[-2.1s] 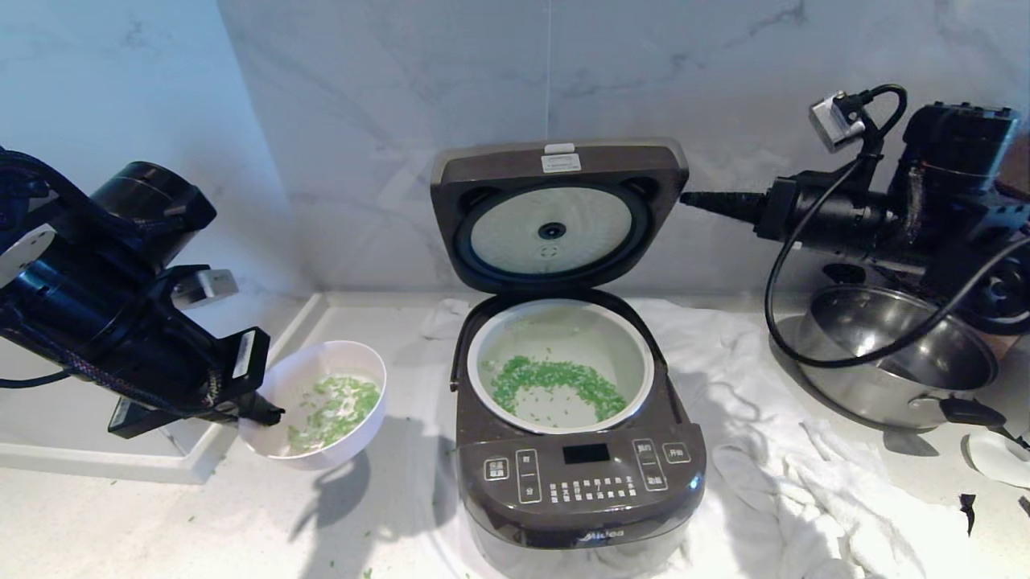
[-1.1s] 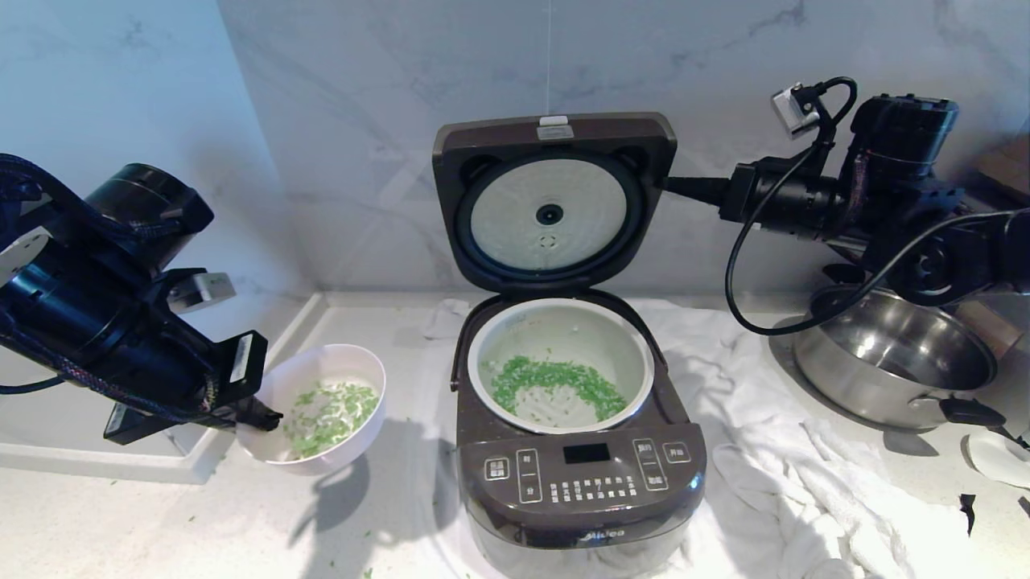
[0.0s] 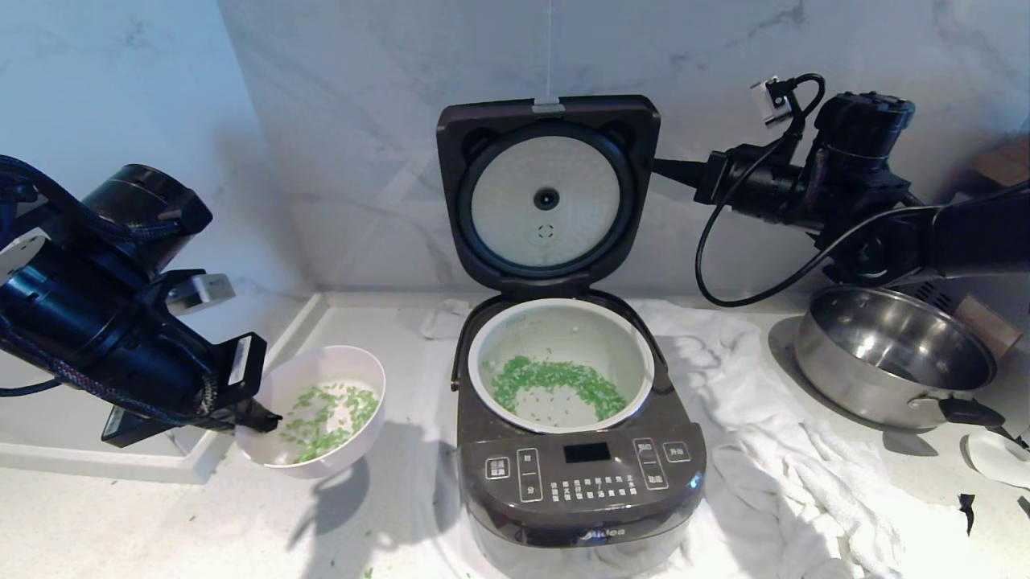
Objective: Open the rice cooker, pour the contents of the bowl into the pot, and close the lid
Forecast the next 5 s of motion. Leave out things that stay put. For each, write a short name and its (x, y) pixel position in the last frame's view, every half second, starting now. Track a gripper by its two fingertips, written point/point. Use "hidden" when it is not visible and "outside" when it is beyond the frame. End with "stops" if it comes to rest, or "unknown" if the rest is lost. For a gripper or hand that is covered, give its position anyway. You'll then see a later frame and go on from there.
pink bowl: (311, 412) (311, 412) (309, 415) (307, 417) (305, 422) (304, 431) (304, 429) (307, 424) (309, 418) (315, 413) (343, 403)
portion of green grains and water: (327, 421) (327, 421) (326, 425) (323, 428) (322, 435) (322, 444) (323, 441) (325, 437) (326, 431) (331, 427) (355, 417)
robot's left gripper: (264, 429)/(268, 427) (264, 429)/(268, 428) (264, 432)/(267, 431) (261, 431)/(264, 429) (261, 442)/(264, 441) (258, 447)/(261, 446) (258, 444)/(261, 443) (260, 440)/(263, 438) (259, 432)/(263, 431) (265, 422)/(269, 421) (290, 415)/(294, 415)
robot's right gripper: (652, 161)/(652, 161) (653, 156)/(654, 156) (649, 180)/(649, 180) (726, 186)/(726, 186) (999, 225)/(999, 225) outside outside outside outside outside outside

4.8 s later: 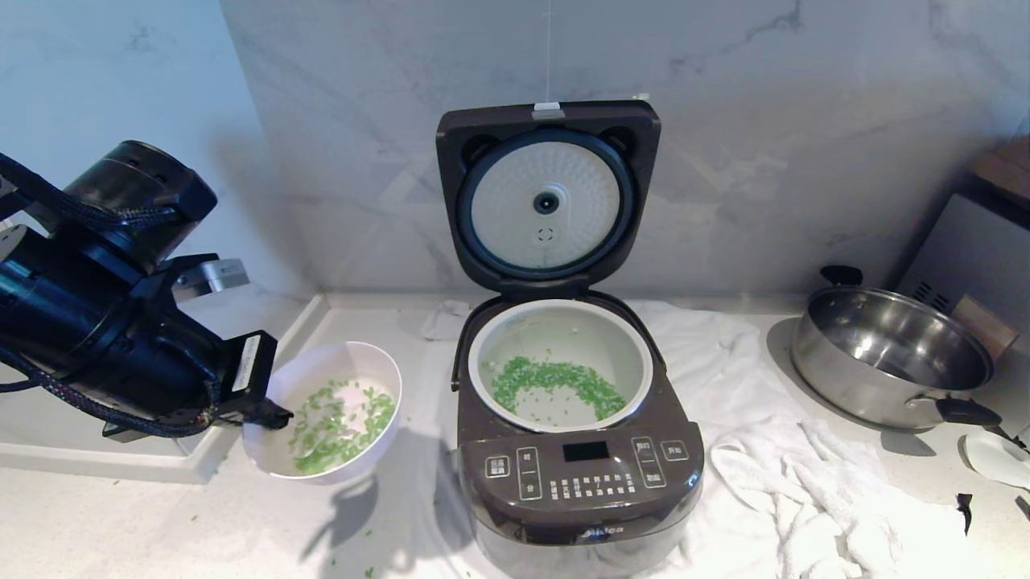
pink bowl: (324, 412) (372, 389) (417, 386) (458, 374) (489, 375) (516, 376) (527, 374) (538, 372) (547, 367) (550, 353) (557, 336)
portion of green grains and water: (338, 426) (382, 404) (423, 397) (461, 384) (491, 388) (517, 390) (528, 386) (538, 381) (549, 380) (550, 369) (555, 357)
robot's left gripper: (275, 424)/(279, 423) (320, 394)/(324, 393) (367, 390)/(371, 390) (411, 378)/(414, 378) (450, 379)/(452, 379) (474, 378)/(476, 378) (500, 381)/(503, 380) (498, 371)/(500, 371) (507, 367)/(510, 367) (511, 354)/(513, 354) (517, 339)/(519, 338)

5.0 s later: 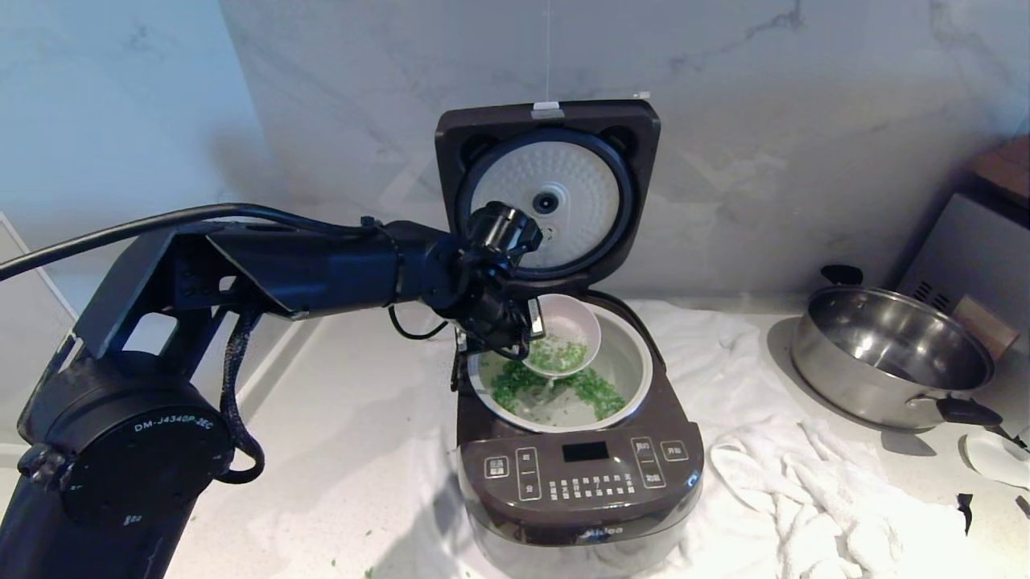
pink bowl: (557, 336) (582, 319) (574, 303) (575, 287) (578, 272) (570, 268) (556, 265) (537, 265) (454, 313) (371, 361) (299, 427)
portion of green grains and water: (555, 357) (582, 344) (574, 338) (569, 362) (565, 391) stops
robot's left gripper: (517, 339)/(519, 338) (541, 325)/(543, 324) (540, 313)/(542, 312) (556, 287)/(557, 286) (562, 286)/(563, 285) (556, 283)/(557, 282) (547, 281)/(548, 280) (516, 271)/(518, 270) (453, 315)/(455, 314) (366, 334)/(368, 334) (251, 429)/(254, 429)

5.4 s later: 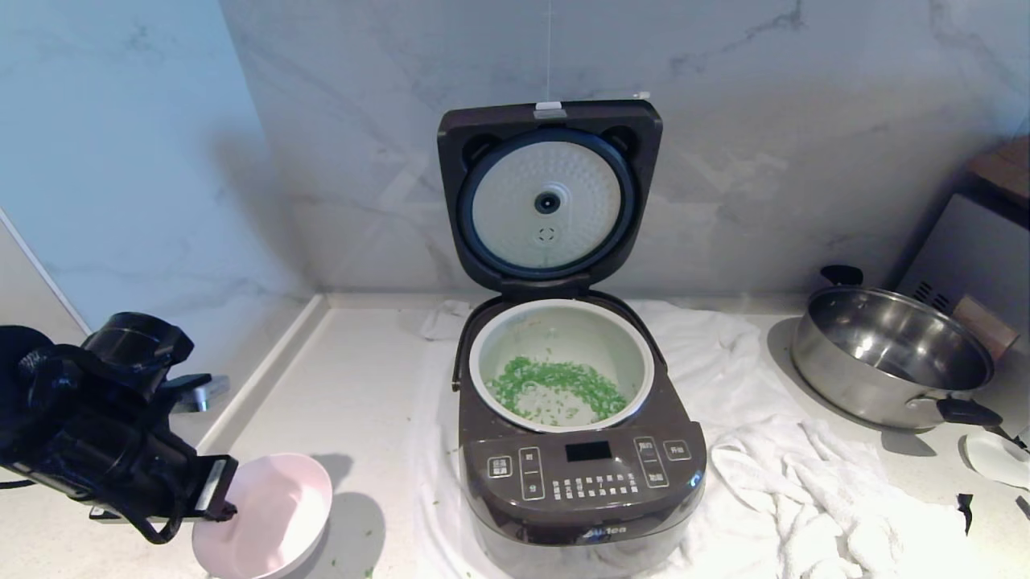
pink bowl: (262, 519) (271, 502) (249, 502) (254, 491) stops
robot's left gripper: (224, 515)/(227, 515) (233, 517)/(235, 516) (205, 528)/(208, 527) (184, 538)/(226, 522) (161, 529)/(236, 506) (149, 513)/(234, 492) (145, 508)/(195, 509) (85, 539)/(88, 540) outside outside outside

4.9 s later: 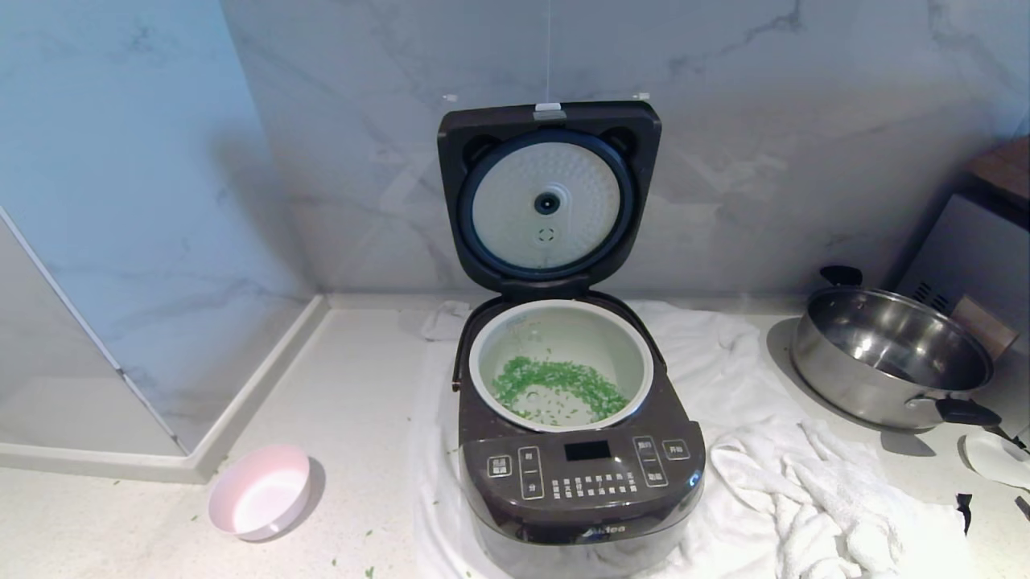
robot's right gripper: outside outside outside outside outside outside outside outside/(729, 352) outside (922, 43)/(923, 43) (702, 70)/(703, 71)

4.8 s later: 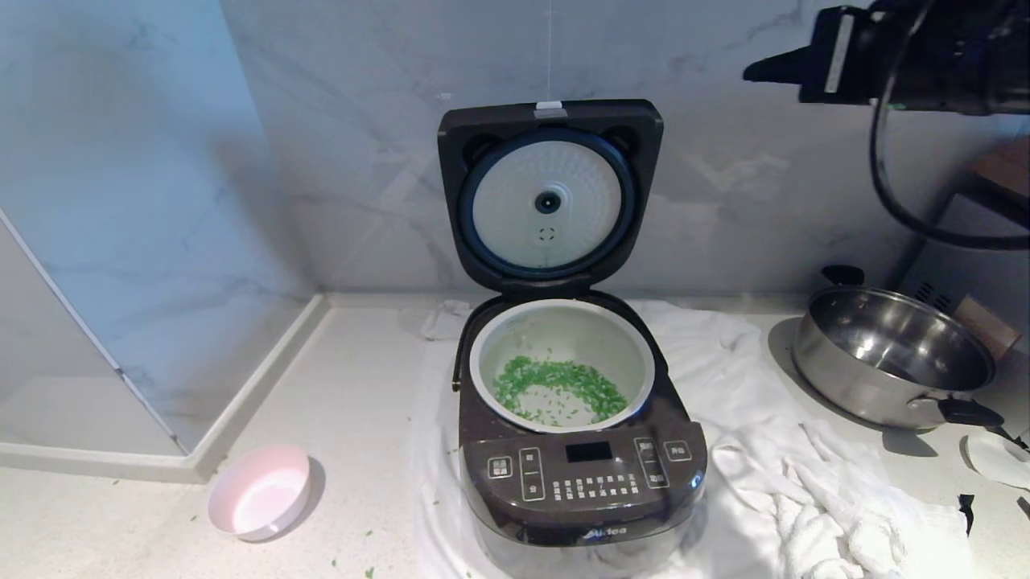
rice cooker lid: (549, 195) (549, 195) (549, 195) (547, 195) (532, 197) (516, 201) (543, 202) (554, 203) stops
robot's right gripper: (751, 71)/(753, 71) (688, 97)/(689, 97) (704, 68)/(705, 68) (647, 105)/(648, 105) (628, 123)/(629, 123) (633, 139)/(635, 140) (699, 109)/(701, 110) (815, 62)/(816, 64) (843, 53)/(844, 54) (782, 43)/(782, 45) (749, 89)/(749, 90)

